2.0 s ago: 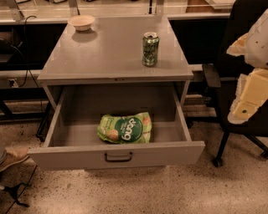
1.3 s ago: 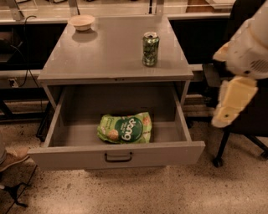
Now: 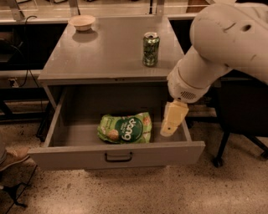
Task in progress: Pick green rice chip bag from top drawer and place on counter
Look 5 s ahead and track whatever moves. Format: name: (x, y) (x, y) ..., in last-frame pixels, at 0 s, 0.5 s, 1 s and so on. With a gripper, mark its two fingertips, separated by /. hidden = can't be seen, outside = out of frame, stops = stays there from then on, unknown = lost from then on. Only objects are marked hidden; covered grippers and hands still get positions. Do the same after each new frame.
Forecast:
green rice chip bag: (125, 128) (125, 128) (125, 128) (125, 128) (125, 128) (125, 128) (125, 128) (125, 128) (124, 128) (127, 126) (131, 121)
robot gripper: (165, 135)/(165, 123) (137, 126)/(137, 116) (119, 124)/(120, 115) (111, 128)/(112, 117) (107, 132)/(108, 120) (104, 136)/(106, 123) (103, 139)/(105, 125) (104, 141)/(106, 128) (105, 137)/(106, 129) (109, 130)/(110, 122) (115, 120)/(116, 113)

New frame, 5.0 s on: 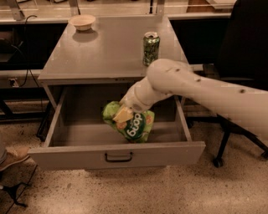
green rice chip bag: (131, 121) (134, 115) (129, 110) (114, 88) (104, 72) (102, 63) (99, 58) (96, 54) (93, 50) stops
robot gripper: (115, 120)/(116, 113) (123, 111)/(124, 105) (119, 106)/(119, 99) (104, 85)/(102, 77) (93, 70)/(92, 62) (88, 60)/(87, 53) (85, 55)/(85, 48) (82, 51)/(82, 45) (79, 48)/(79, 41) stops

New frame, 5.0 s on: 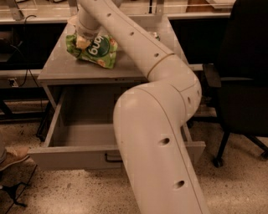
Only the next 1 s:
robot gripper: (79, 48)/(80, 42) (86, 58)/(87, 43) (99, 57)/(98, 43)

